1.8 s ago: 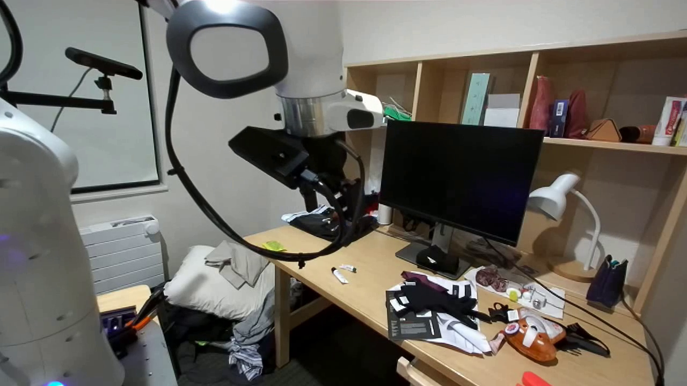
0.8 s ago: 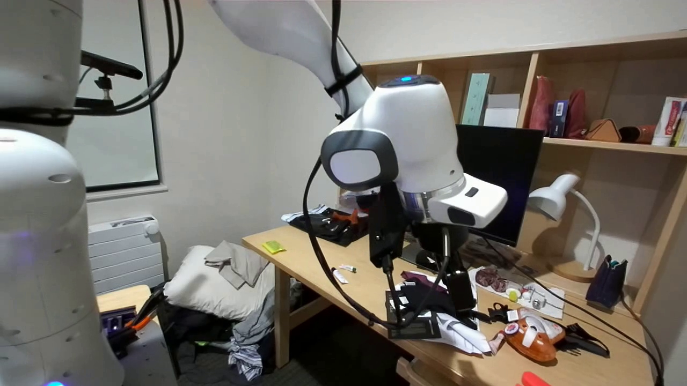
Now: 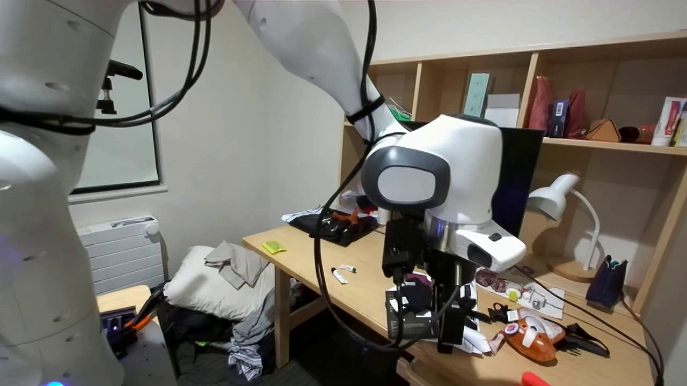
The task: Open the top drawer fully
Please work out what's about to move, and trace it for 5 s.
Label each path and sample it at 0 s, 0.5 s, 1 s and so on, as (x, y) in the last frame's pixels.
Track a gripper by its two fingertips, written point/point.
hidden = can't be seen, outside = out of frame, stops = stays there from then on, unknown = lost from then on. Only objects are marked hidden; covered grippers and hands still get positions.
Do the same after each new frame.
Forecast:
gripper: (444, 350)/(438, 311) (467, 384)/(476, 344) outside outside outside outside outside outside outside outside outside

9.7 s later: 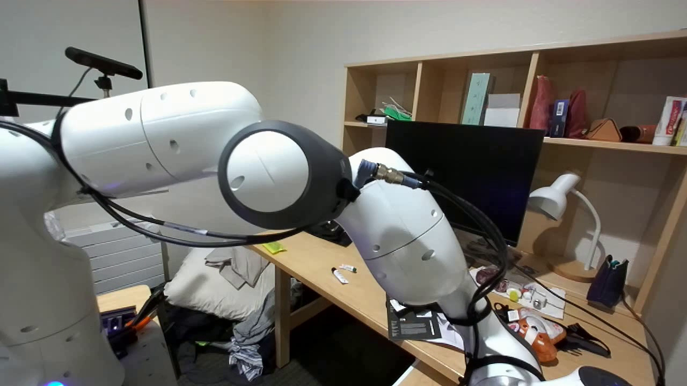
gripper: outside outside outside outside outside/(477, 385) outside outside outside outside/(417, 374) outside/(407, 383) outside/(374, 381)

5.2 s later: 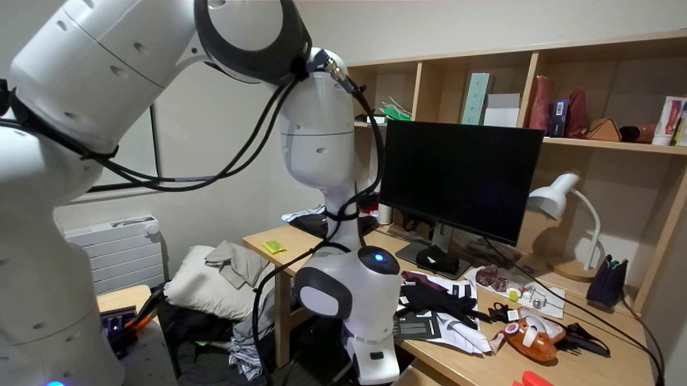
gripper: outside/(365, 385) outside outside outside outside/(358, 372) outside/(382, 380) outside outside outside outside outside

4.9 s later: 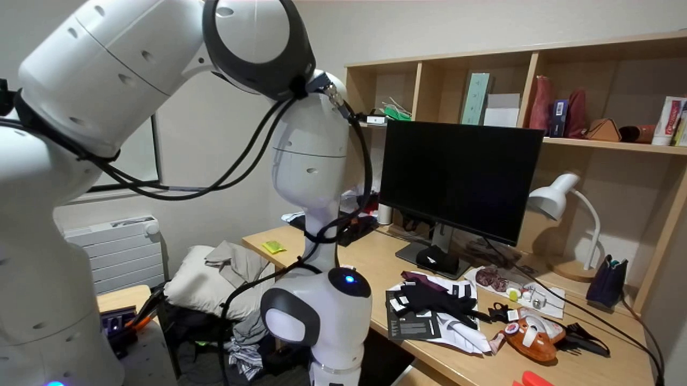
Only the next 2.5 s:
gripper: outside outside outside/(346, 365) (348, 360)/(353, 323) (386, 329)/(369, 296) (408, 320)/(373, 293)

